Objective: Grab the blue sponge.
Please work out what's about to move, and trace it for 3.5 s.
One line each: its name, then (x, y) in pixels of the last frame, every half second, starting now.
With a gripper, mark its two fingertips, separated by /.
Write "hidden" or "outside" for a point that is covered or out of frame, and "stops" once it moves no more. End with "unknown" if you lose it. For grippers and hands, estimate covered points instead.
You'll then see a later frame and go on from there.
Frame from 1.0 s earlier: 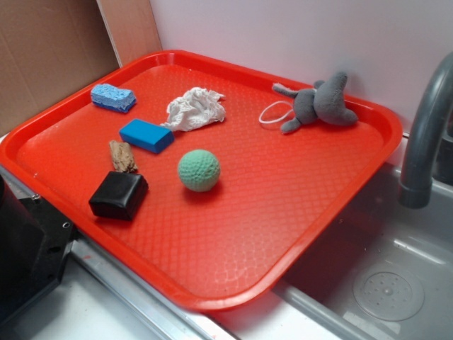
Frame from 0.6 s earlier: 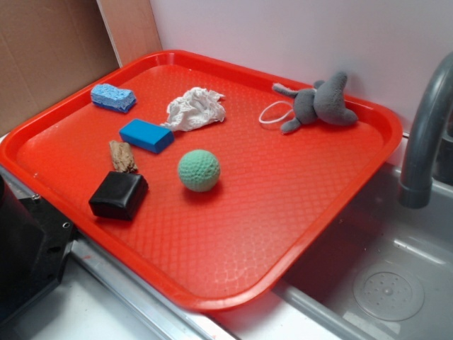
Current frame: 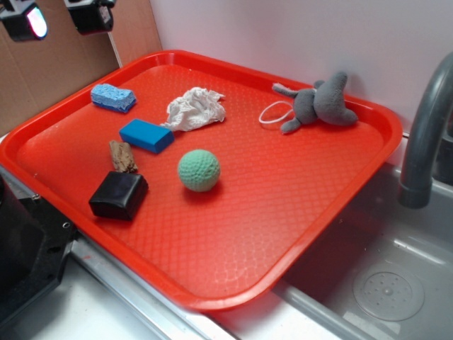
blue sponge: (113, 98) (114, 97) (117, 93) (121, 89) (125, 86) (78, 42) (61, 20) (88, 6)
robot's right gripper: (53, 51)/(105, 45) (55, 59)/(108, 49) (70, 88)/(117, 71) (98, 116)/(140, 100) (121, 108)/(148, 99) (81, 58)/(110, 54) (69, 35)/(95, 39) (126, 26)/(143, 36)

